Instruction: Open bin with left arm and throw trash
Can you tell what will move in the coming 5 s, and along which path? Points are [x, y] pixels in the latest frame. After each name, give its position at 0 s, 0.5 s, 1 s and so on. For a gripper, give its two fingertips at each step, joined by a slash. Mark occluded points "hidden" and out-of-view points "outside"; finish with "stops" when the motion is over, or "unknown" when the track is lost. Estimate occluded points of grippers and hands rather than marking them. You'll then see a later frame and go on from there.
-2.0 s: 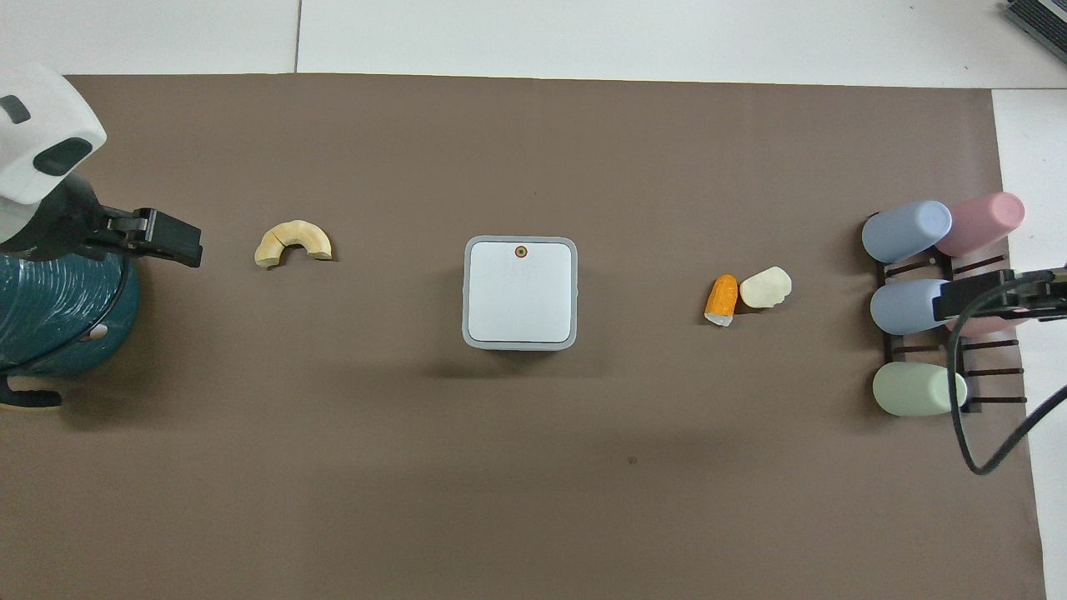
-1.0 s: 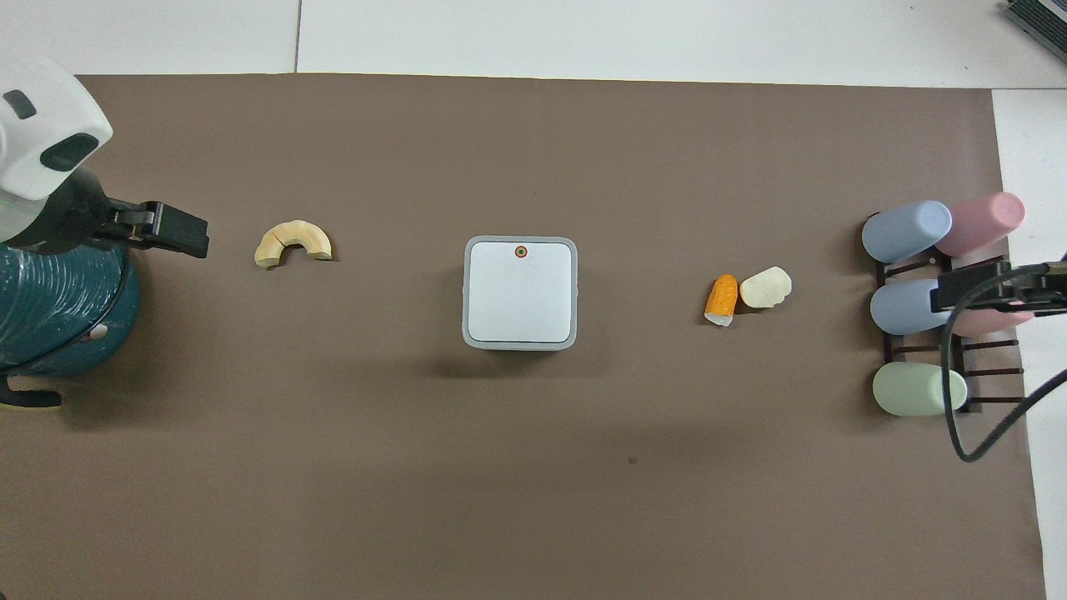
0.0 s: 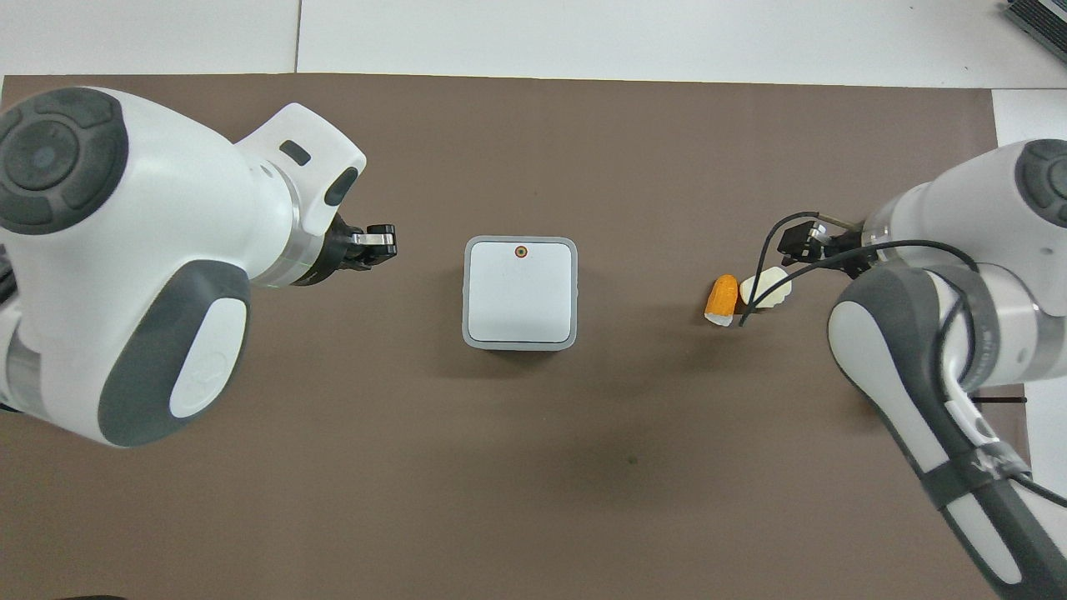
white bin lid: [520, 293] [520, 293] [520, 293] [520, 293] [520, 293] [520, 293] [520, 293] [520, 317] [520, 328] stops
cream-white food chunk: [765, 287] [765, 287] [766, 287] [769, 293] [771, 295] [775, 292] [782, 292] [790, 298] [721, 282] [603, 262] [522, 263]
robot's left gripper: [364, 257]/[363, 257] [454, 256]/[453, 256] [487, 248]/[486, 248] [511, 252]/[510, 253] [513, 257]/[512, 258] [517, 257]/[516, 257] [520, 256]/[519, 257] [496, 234]/[495, 234] [384, 200]/[383, 200] [303, 186]/[290, 189] [276, 193]/[210, 192]
robot's right gripper: [850, 287]/[787, 259] [806, 294]/[753, 264] [798, 304]/[747, 274] [791, 312]/[745, 285] [772, 303]/[760, 296] [776, 290]/[771, 287] [777, 291]/[772, 288] [802, 293]/[796, 290] [730, 272]/[724, 269] [605, 251]/[599, 249] [543, 261]/[536, 260]

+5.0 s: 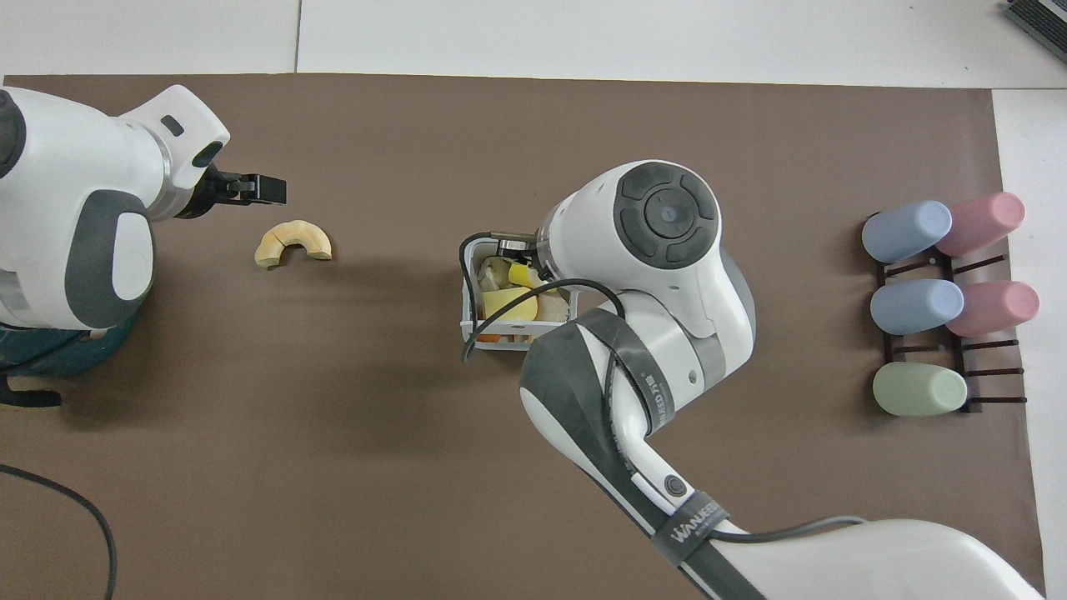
curved beige food scrap: [293, 243] [293, 243] [293, 243] [293, 243] [285, 242] [275, 240] [270, 211] [356, 212] [458, 258] [511, 282] [527, 300]
orange piece with white end: hidden [722, 300] [722, 300] hidden [722, 300] [722, 300] [722, 300] [722, 300] [722, 298] [746, 265] [718, 255]
robot's left gripper: [276, 193]/[209, 192] [303, 211]/[245, 191] [298, 219]/[247, 184] [299, 235]/[253, 198] [294, 232]/[277, 218] [284, 229]/[280, 226] [277, 199]/[273, 197] [360, 194]/[355, 193] [459, 235]/[454, 234] [512, 260]/[507, 259] [534, 258]/[480, 254]
robot's right gripper: [541, 262]/[535, 261] [534, 275]/[515, 272] [558, 278]/[491, 269] [645, 221]/[576, 206] [755, 226]/[688, 209] [777, 275]/[718, 256] [760, 308]/[705, 290] [747, 304]/[705, 290] [731, 305]/[709, 298] [754, 268]/[731, 260] [747, 254]/[722, 245]

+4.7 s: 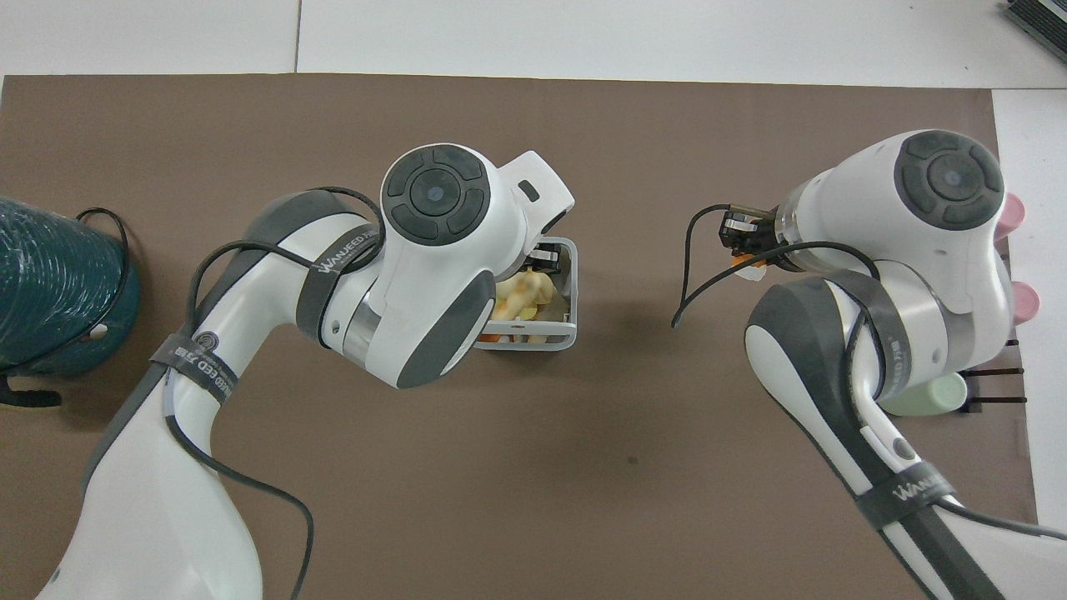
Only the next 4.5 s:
curved beige food scrap: [523, 293] [530, 306] [535, 317] stops
orange piece with white end: [754, 253] [686, 257] [615, 262] [537, 276] [531, 286] [533, 297] stops
robot's left gripper: [522, 260]/[497, 257] [528, 246]/[459, 243] [374, 209]/[305, 207] [211, 205]/[131, 197] [167, 237]/[80, 227] [162, 282]/[72, 272] [176, 291]/[87, 282] [178, 280]/[89, 270] [172, 275]/[81, 271] [172, 270]/[81, 266]
robot's right gripper: [762, 256]/[737, 248] [710, 256]/[685, 247] [621, 268]/[596, 258] [549, 283]/[525, 274] [532, 295]/[508, 288] [555, 301]/[492, 280] [640, 237]/[573, 221] [829, 217]/[748, 206] [960, 254]/[868, 237] outside/[972, 276]

